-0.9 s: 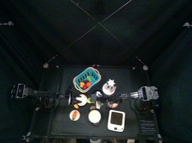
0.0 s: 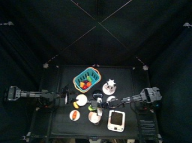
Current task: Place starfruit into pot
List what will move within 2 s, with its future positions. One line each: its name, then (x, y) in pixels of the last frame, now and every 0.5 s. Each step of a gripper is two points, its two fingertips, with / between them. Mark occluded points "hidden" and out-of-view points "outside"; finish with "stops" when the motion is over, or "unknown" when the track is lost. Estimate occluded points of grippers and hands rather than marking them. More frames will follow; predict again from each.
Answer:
green starfruit: (92, 108) (93, 115) stops
right gripper: (90, 105)/(91, 109) (92, 112)/(92, 116) (92, 112)/(92, 116) (91, 112)/(92, 117) (91, 112)/(93, 118)

